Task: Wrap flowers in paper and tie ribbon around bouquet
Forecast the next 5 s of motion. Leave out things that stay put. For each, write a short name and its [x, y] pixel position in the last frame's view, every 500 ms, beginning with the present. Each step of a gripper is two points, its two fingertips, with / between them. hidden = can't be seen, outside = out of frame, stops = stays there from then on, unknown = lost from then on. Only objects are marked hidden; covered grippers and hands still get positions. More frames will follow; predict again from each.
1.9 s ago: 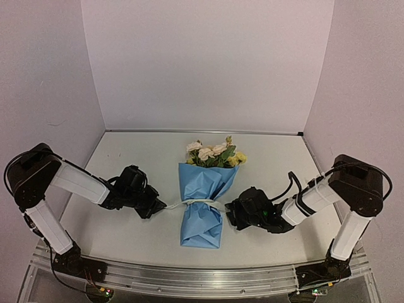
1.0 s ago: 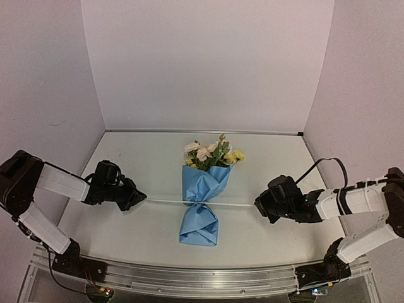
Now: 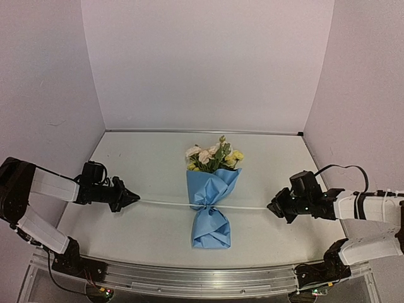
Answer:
cream printed ribbon: [206, 206] [218, 209] [231, 210] [233, 211] [233, 211] [232, 211] [230, 210] stops
left gripper: [140, 197]/[139, 199] [149, 183]/[148, 186] [156, 170]/[155, 173] [157, 168]/[156, 170] [154, 170]/[153, 173] [157, 180]/[156, 183] [174, 185]/[174, 188] [192, 190]/[191, 193] [199, 194]/[198, 196] [202, 196]/[201, 198] [205, 194]/[204, 197]
right gripper: [267, 206]/[268, 208] [259, 200]/[262, 205] [221, 187]/[229, 195] [171, 187]/[182, 194] [165, 195]/[174, 204] [178, 192]/[184, 203] [187, 190]/[191, 202] [196, 188]/[198, 201] [198, 189]/[200, 202] [197, 187]/[199, 198] [207, 186]/[212, 197]

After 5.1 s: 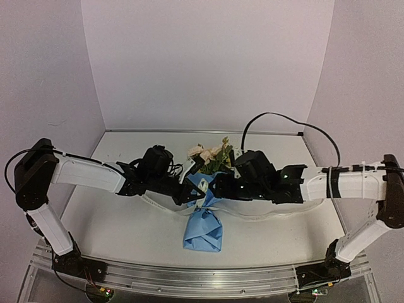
cream printed ribbon: [229, 210] [229, 210] [229, 211] [227, 211] [227, 207] [219, 207] [214, 208] [212, 207] [210, 206] stops
left gripper: [206, 194]/[205, 197] [209, 199]/[207, 201] [210, 202]/[209, 204] [210, 203]/[209, 205] [215, 206]/[213, 209] [220, 205]/[219, 214] [216, 185]/[216, 195] [210, 165]/[211, 176] [209, 155]/[211, 167] [217, 156]/[218, 165] [216, 165]/[216, 167]
right gripper: [209, 186]/[215, 196] [259, 199]/[274, 213] [287, 206]/[302, 218] [282, 195]/[290, 202] [261, 167]/[264, 171] [242, 149]/[244, 151] [234, 146]/[236, 148] [222, 148]/[224, 150] [211, 151]/[213, 153] [211, 150]/[213, 154] [210, 155]/[213, 158]

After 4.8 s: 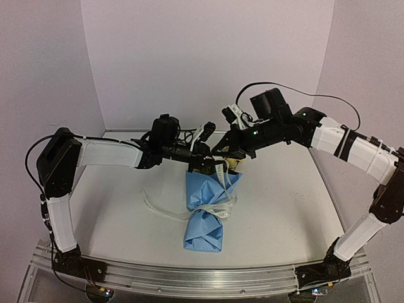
cream printed ribbon: [210, 206] [203, 207] [196, 208] [196, 208] [196, 208] [194, 209] [192, 210] [192, 210] [193, 209] [196, 206] [200, 204]
left gripper: [223, 161]/[223, 163] [203, 174]/[203, 177] [185, 186]/[184, 189] [184, 193]/[183, 196] [183, 199]/[182, 203] [179, 203]/[177, 206] [171, 205]/[169, 208] [170, 203]/[168, 206] [174, 198]/[173, 201] [189, 187]/[188, 190] [204, 175]/[204, 178]
right gripper: [211, 151]/[213, 154] [207, 163]/[213, 166] [203, 174]/[212, 177] [209, 187]/[218, 191] [216, 199]/[225, 204] [219, 206]/[227, 211] [219, 210]/[228, 215] [219, 213]/[228, 219] [217, 211]/[225, 217] [213, 198]/[219, 204] [208, 186]/[212, 191]

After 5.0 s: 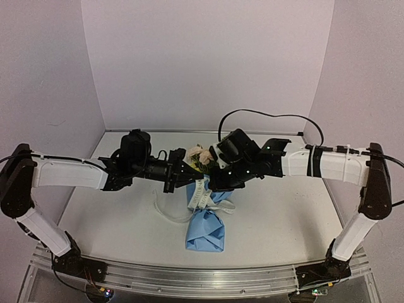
cream printed ribbon: [200, 204] [202, 204] [207, 209] stops
left gripper: [204, 175]/[204, 178] [215, 173]/[215, 176] [212, 204]/[212, 207] [240, 206]/[239, 209] [228, 191]/[227, 194] [213, 175]/[213, 177] [206, 171]/[205, 174] [205, 180]/[204, 183] [203, 189]/[202, 192] [202, 190]/[200, 193] [199, 189]/[198, 193]
right gripper: [208, 186]/[212, 191] [207, 180]/[211, 184] [208, 180]/[211, 183] [208, 181]/[211, 183] [209, 183]/[212, 185] [210, 185]/[213, 188] [209, 186]/[212, 189] [205, 185]/[208, 188] [201, 184]/[204, 188] [201, 197]/[207, 201] [201, 212]/[212, 217]

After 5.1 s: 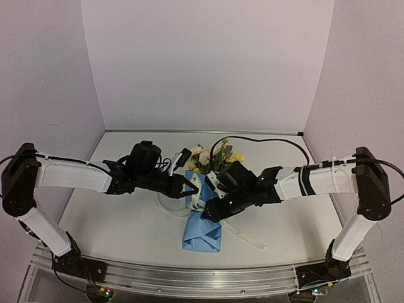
flower bouquet in blue paper: [209, 193] [209, 192] [210, 191] [209, 192] [209, 193] [208, 194] [206, 195] [203, 195] stops
cream printed ribbon: [210, 211] [210, 210] [210, 208] [211, 210] [212, 212] [213, 215] [213, 218] [212, 222] [210, 224] [205, 224] [200, 224]
left gripper: [199, 189]/[198, 193] [198, 189]/[197, 192] [196, 187]/[195, 191] [193, 188]/[192, 191] [190, 189]/[189, 192] [188, 195]/[187, 197] [191, 211]/[190, 214] [194, 228]/[193, 231] [196, 236]/[195, 239] [197, 224]/[195, 227] [197, 212]/[195, 215]
right gripper: [201, 217]/[213, 222] [205, 210]/[214, 216] [210, 203]/[217, 212] [220, 210]/[226, 221] [229, 217]/[235, 231] [235, 222]/[240, 237] [230, 220]/[233, 235] [225, 219]/[227, 232] [219, 217]/[223, 230] [214, 216]/[219, 227] [209, 215]/[215, 224]

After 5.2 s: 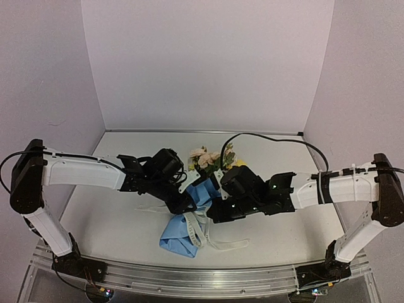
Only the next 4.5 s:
cream printed ribbon: [198, 224] [197, 223] [195, 223] [194, 222] [192, 221] [191, 220] stops
left gripper: [197, 207]/[195, 210] [195, 205]/[193, 208] [192, 203]/[191, 206] [191, 202]/[189, 205] [191, 202]/[189, 205] [190, 201]/[189, 204] [185, 187]/[184, 191] [177, 192]/[177, 196] [185, 194]/[184, 196] [187, 193]/[186, 196]
right gripper: [206, 214]/[214, 223] [200, 212]/[208, 221] [194, 210]/[202, 220] [189, 209]/[197, 218] [187, 206]/[194, 217] [186, 204]/[192, 216] [182, 202]/[190, 215] stops

